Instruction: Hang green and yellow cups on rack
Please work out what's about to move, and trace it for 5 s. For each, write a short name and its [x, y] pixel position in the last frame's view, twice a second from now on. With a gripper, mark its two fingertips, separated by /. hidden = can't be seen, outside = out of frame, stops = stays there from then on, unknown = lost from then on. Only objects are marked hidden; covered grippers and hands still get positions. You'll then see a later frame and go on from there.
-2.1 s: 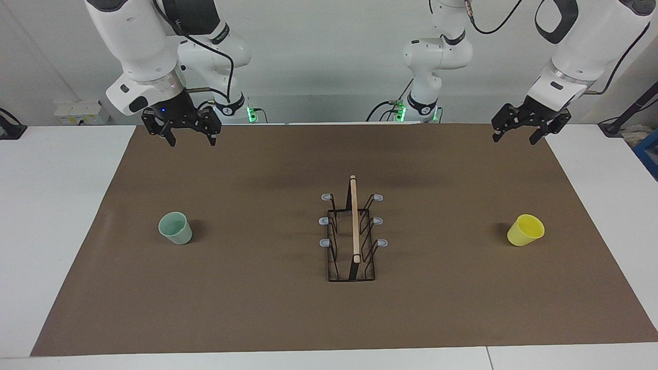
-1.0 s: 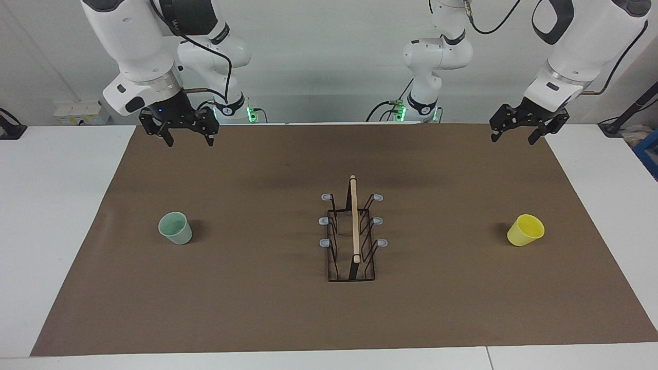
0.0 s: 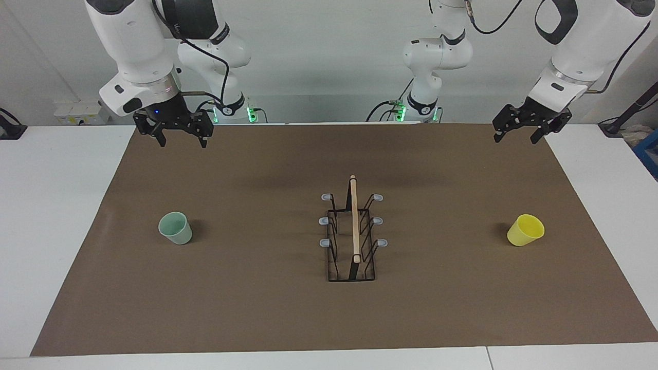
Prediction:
robot's left gripper: [499, 139]/[533, 140] [501, 140]/[535, 140] [508, 157]/[540, 154] [518, 185]/[544, 174] [529, 212]/[544, 192] [535, 250]/[541, 224] [561, 255]/[560, 228] [570, 253]/[555, 226] [563, 236]/[543, 212] [542, 236]/[520, 214] [532, 240]/[509, 219]
robot's right gripper: [165, 144]/[203, 145] [155, 146]/[193, 146] [146, 147]/[186, 145] [138, 150]/[177, 142] [135, 160]/[168, 145] [153, 195]/[167, 170] [155, 215]/[160, 188] [172, 228]/[172, 201] [189, 234]/[188, 207] [191, 237]/[193, 212] [190, 236]/[193, 212]

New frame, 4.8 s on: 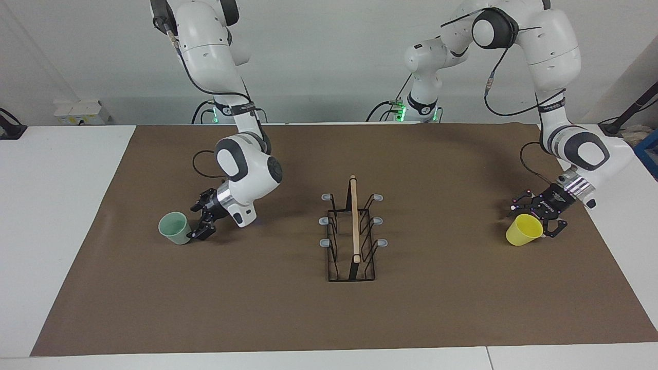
green cup: [176, 228] [176, 228] [176, 228] [175, 228] [171, 227] [162, 224] [158, 220] [150, 203] [163, 187] [189, 175] [230, 166]
yellow cup: [524, 230] [520, 230] [513, 228] [512, 228] [498, 216] [478, 203] [447, 199] [425, 197] [408, 196] [389, 193] [377, 198]
robot's left gripper: [533, 239]/[510, 218] [528, 243]/[505, 222] [519, 247]/[499, 227] [518, 249]/[502, 234] [504, 238]/[492, 223] [486, 226]/[481, 211] [454, 221]/[455, 206] [431, 218]/[436, 203] [419, 215]/[427, 202] [392, 209]/[404, 198] [379, 204]/[392, 194]
robot's right gripper: [189, 236]/[193, 212] [193, 239]/[194, 215] [187, 242]/[186, 218] [180, 243]/[178, 220] [177, 245]/[172, 222] [168, 243]/[165, 228] [163, 240]/[161, 225] [156, 224]/[157, 208] [172, 207]/[176, 193] [196, 199]/[203, 185] [242, 185]/[251, 172]

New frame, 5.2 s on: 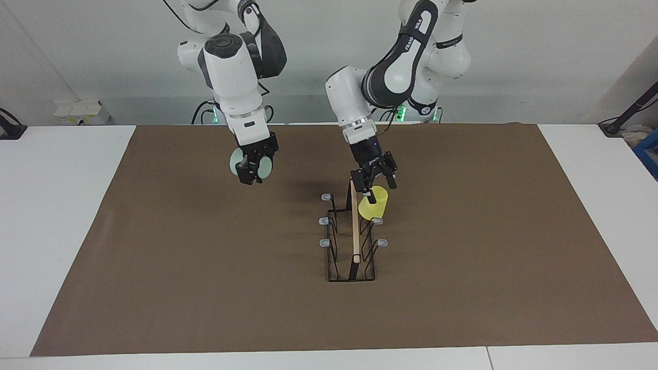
green cup: [251, 163] [269, 166] [284, 166] [291, 164] [301, 160] [316, 170] [319, 181] [321, 185] [325, 190] [328, 198] [329, 204]
robot's left gripper: [375, 203]/[393, 190] [388, 204]/[409, 189] [434, 213]/[461, 200] [488, 200]/[518, 194] [518, 167]/[553, 166] [505, 152]/[541, 154] [499, 146]/[534, 149] [498, 143]/[532, 145] stops
robot's right gripper: [259, 185]/[269, 171] [276, 187]/[288, 173] [293, 188]/[303, 171] [301, 180]/[311, 163] [310, 168]/[321, 152] [331, 178]/[340, 162] [327, 191]/[337, 177] [329, 194]/[339, 180] [337, 193]/[347, 178] [333, 213]/[343, 199] [332, 213]/[346, 193]

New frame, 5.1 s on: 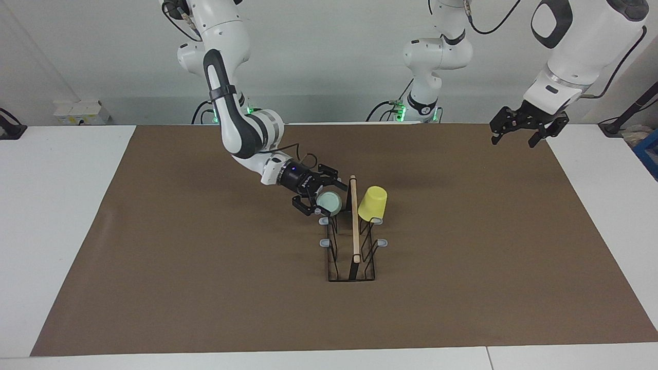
robot's right gripper: [332, 213]/[347, 190] [336, 197]/[354, 172] [318, 193]/[333, 169] [273, 188]/[281, 162] [255, 190]/[262, 163] [211, 197]/[231, 172] [175, 178]/[207, 161] [170, 174]/[204, 164] [151, 169]/[186, 164] [154, 168]/[191, 165] [156, 168]/[192, 165]

